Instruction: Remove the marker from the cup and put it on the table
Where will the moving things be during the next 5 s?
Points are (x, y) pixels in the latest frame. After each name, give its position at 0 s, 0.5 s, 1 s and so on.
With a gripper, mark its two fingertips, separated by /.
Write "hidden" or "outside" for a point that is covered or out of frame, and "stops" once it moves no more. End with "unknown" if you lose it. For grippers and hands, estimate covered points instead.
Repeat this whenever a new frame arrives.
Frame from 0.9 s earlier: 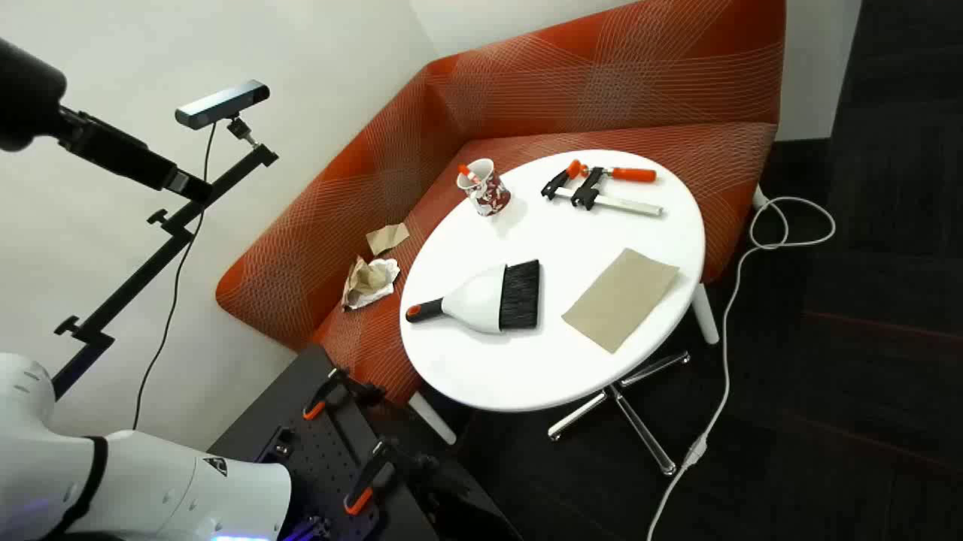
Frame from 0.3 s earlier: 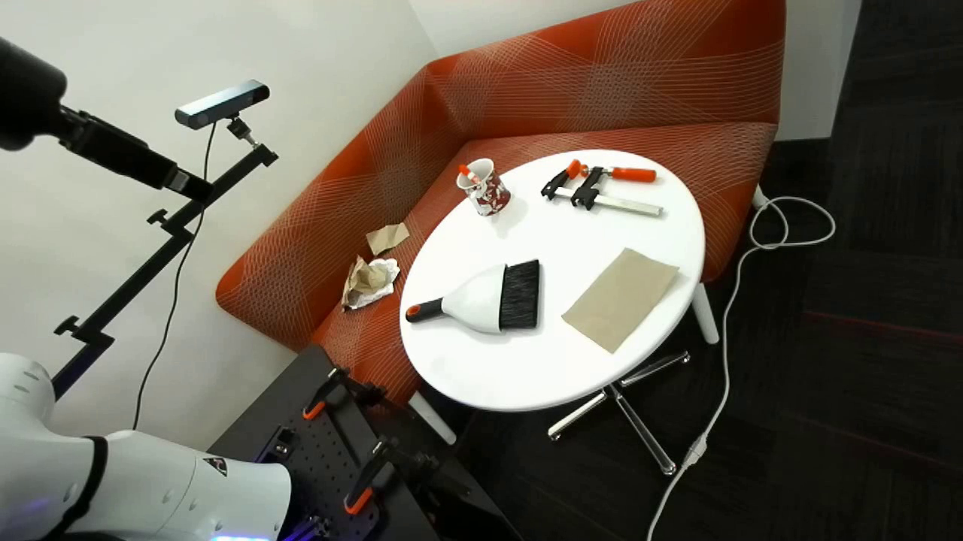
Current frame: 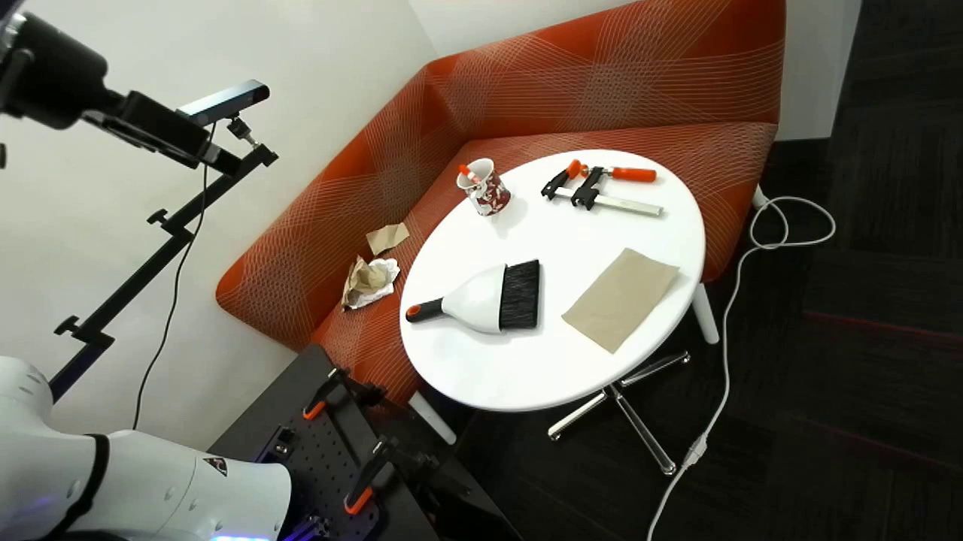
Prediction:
gripper: (238, 168)/(201, 162) (318, 115)/(277, 131) (377, 88)/(335, 113) (393, 87)/(352, 111) (399, 90)/(358, 117) (433, 106)/(397, 139) (447, 120)/(416, 152) (451, 126)/(421, 157) (460, 137)/(430, 166) (468, 158)/(455, 171) (479, 162)/(465, 176)

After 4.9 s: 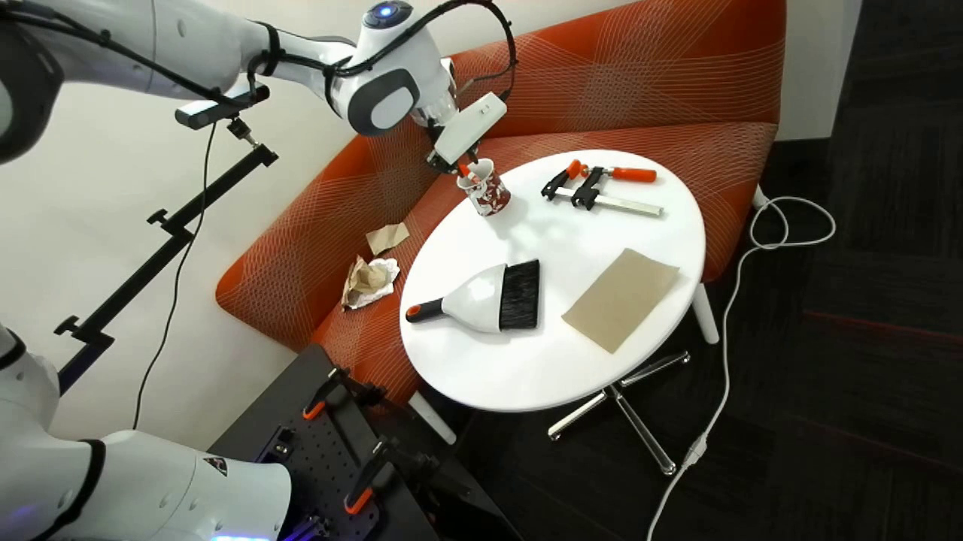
orange marker: (476, 186) (476, 186) (476, 186) (476, 186) (472, 177) (455, 164) (430, 170) (428, 208) (440, 244) (449, 257) (457, 264)
gripper: (475, 162)/(463, 175) (485, 163)/(472, 176) (486, 169)/(475, 181) (482, 178)/(476, 184) (475, 170)/(470, 175) (452, 147)/(447, 153) (431, 154)/(425, 160) (431, 201)/(423, 206) (447, 237)/(439, 241) (455, 256)/(447, 259) (464, 245)/(437, 256)

